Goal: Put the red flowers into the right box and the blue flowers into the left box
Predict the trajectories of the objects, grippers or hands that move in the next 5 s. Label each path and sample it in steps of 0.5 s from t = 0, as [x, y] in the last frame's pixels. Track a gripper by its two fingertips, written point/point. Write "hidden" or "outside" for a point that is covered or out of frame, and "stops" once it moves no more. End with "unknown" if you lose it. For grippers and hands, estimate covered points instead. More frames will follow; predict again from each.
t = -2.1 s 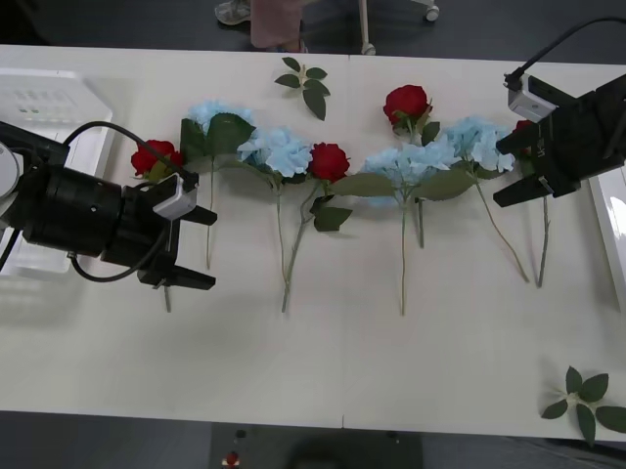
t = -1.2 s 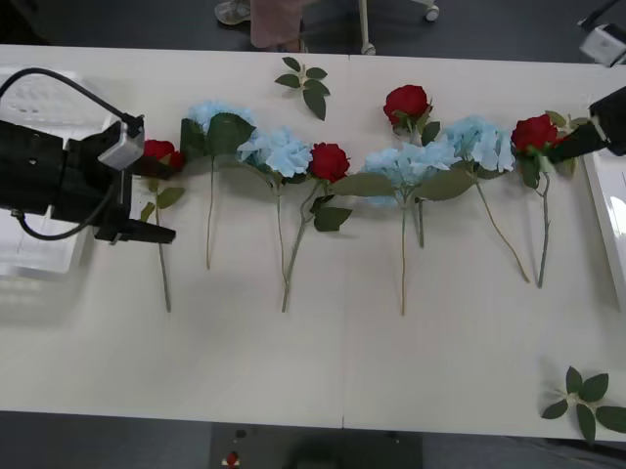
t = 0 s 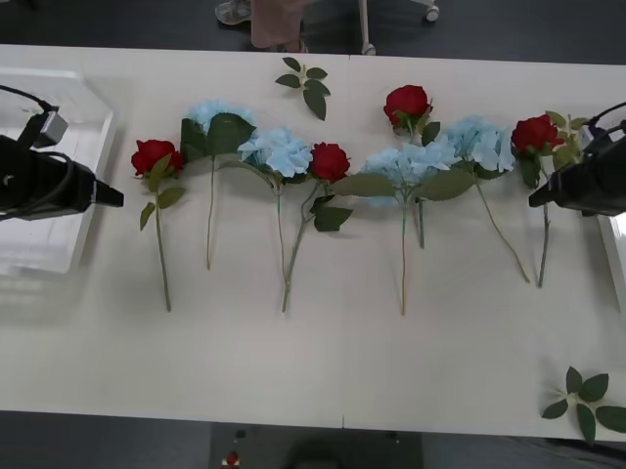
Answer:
red rose: [158, 203] [158, 203] [158, 203] [158, 203] [158, 203] [158, 203] [159, 208] [128, 181] [104, 120] [149, 82] [217, 73]
red rose: [539, 180] [539, 180] [567, 158] [596, 137] [618, 119] hidden hidden hidden hidden hidden hidden
robot's left gripper: [117, 201]/[68, 208] [155, 210]/[103, 217] [163, 207]/[110, 211] [182, 206]/[131, 210] [182, 222]/[131, 223] [163, 223]/[150, 223] [161, 229]/[161, 229] [126, 200]/[125, 200] [77, 144]/[77, 144] [155, 84]/[154, 84] [216, 103]/[215, 103]
robot's right gripper: [535, 203]/[582, 211] [521, 218]/[559, 225] [542, 212]/[543, 213] [545, 209]/[545, 209] outside outside outside outside outside [609, 132]/outside [565, 111]/[573, 112]

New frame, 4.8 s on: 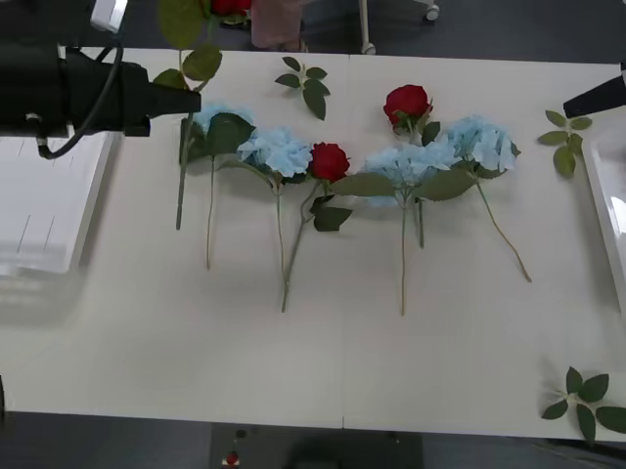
red rose: [197, 70] [248, 78] [312, 106] [332, 110] [352, 114] [366, 117] [372, 119] [453, 83] [592, 77] hidden hidden
robot's left gripper: [198, 100]/[197, 100] [249, 119]/[249, 119] [313, 150]/[312, 150] [357, 160]/[356, 159] [358, 164]/[357, 163] [359, 162]/[358, 162] [366, 168]/[352, 156] [377, 176]/[344, 147] [298, 130]/[269, 102] [192, 110]/[159, 82] [125, 157]/[92, 135]
robot's right gripper: [569, 108]/[589, 102] [550, 164]/[544, 153] [454, 222]/[464, 202] [354, 232]/[380, 217] [316, 232]/[347, 220] [332, 225]/[337, 223] [333, 223]/[334, 223] [400, 190]/[400, 190] [566, 151]/[567, 151] outside outside

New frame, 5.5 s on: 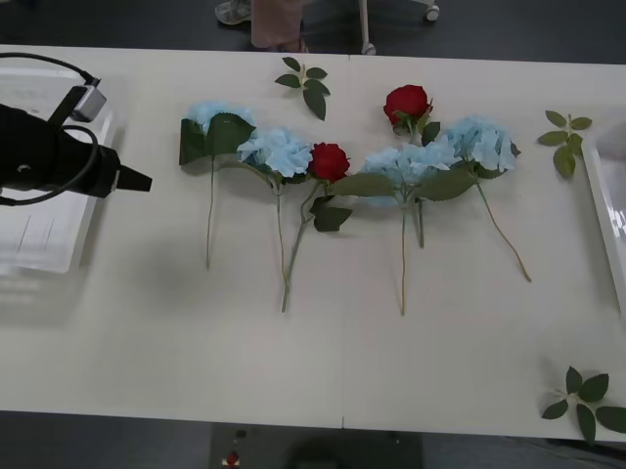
blue hydrangea: [215, 156] [215, 156] [215, 156] [215, 156] [215, 156] [215, 156] [215, 156] [214, 154] [199, 133] [152, 88] [95, 65]
blue hydrangea: [479, 171] [479, 171] [479, 171] [479, 171] [479, 171] [479, 171] [480, 171] [483, 170] [483, 169] [495, 157] [516, 116]
robot's left gripper: [147, 184]/[106, 177] [179, 183]/[135, 191] [213, 183]/[165, 188] [226, 182]/[177, 187] [231, 193]/[183, 196] [227, 199]/[184, 199] [206, 199]/[205, 199] [207, 199]/[206, 199] [195, 175]/[194, 175] [135, 135]/[135, 135] [49, 93]/[48, 93]
robot's right gripper: outside outside outside [586, 190]/[615, 175] [507, 210]/[544, 200] [460, 224]/[499, 221] [468, 213]/[507, 209] [485, 213]/[496, 210] [492, 214]/[492, 214] [497, 218]/[497, 218] [540, 161]/[541, 161]

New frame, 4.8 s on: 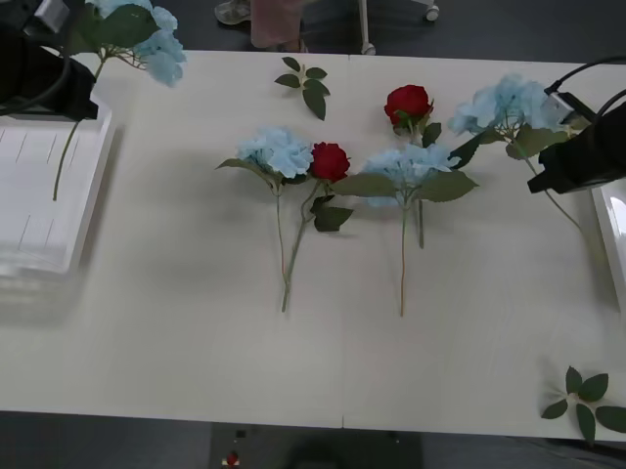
blue hydrangea: [113, 64] [68, 68] [23, 72] [3, 79] hidden hidden [10, 154] stops
blue hydrangea: [517, 137] [514, 86] [510, 35] [441, 21] [339, 47] [282, 61] [251, 61] [241, 64] stops
robot's left gripper: [90, 111]/[90, 111] outside outside outside outside outside outside outside [16, 142]/outside [73, 114]/[59, 131] [140, 151]/[137, 151]
robot's right gripper: [533, 187]/[534, 187] [544, 110]/[544, 110] [531, 50]/[531, 50] [423, 63]/[423, 63] [322, 114]/[322, 114] [272, 121]/[272, 121] [238, 125]/[238, 125] [236, 133]/[237, 133] stops

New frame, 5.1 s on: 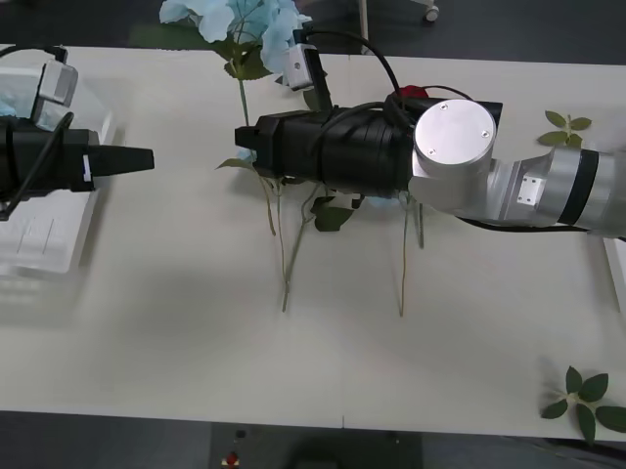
blue hydrangea: [241, 64] [241, 64] [241, 64] [241, 64] [241, 64] [241, 64] [240, 64] [211, 55] [149, 43] [51, 38] [2, 44]
robot's left gripper: [150, 158]/[150, 156] [217, 192]/[217, 183] [264, 195]/[257, 186] [272, 197]/[264, 185] [286, 200]/[284, 197] [285, 198]/[285, 198] [285, 197]/[285, 197] [279, 189]/[279, 189] [213, 168]/[213, 168] [73, 160]/[73, 160] outside
robot's right gripper: [236, 133]/[237, 133] [236, 133]/[237, 133] [236, 133]/[237, 133] [236, 133]/[237, 133] [236, 133]/[237, 133] [236, 134]/[238, 133] [215, 137]/[256, 130] [217, 144]/[260, 136] [325, 105]/[351, 109] [444, 81]/[452, 102] [396, 57]/[431, 95]

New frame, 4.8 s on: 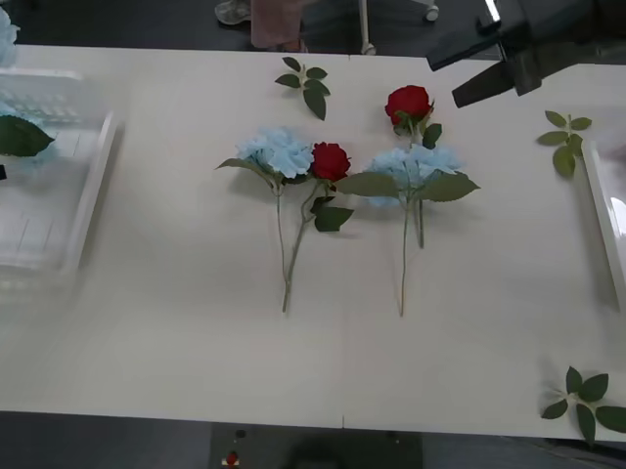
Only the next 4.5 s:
blue hydrangea: [2, 44] hidden hidden hidden hidden [45, 164] stops
blue hydrangea: [407, 201] [407, 201] [407, 201] [407, 204] [406, 216] [406, 229] [407, 235] stops
robot's left gripper: outside outside outside outside outside outside outside [9, 119]/[14, 131] [121, 142]/[116, 142] [200, 173]/[184, 165]
robot's right gripper: [427, 58]/[451, 96] [347, 79]/[392, 110] [326, 97]/[373, 118] [364, 113]/[410, 128] [378, 142]/[422, 155] [377, 178]/[424, 187] [394, 191]/[443, 197] [397, 155]/[444, 164] [384, 173]/[428, 180] [407, 171]/[426, 172]

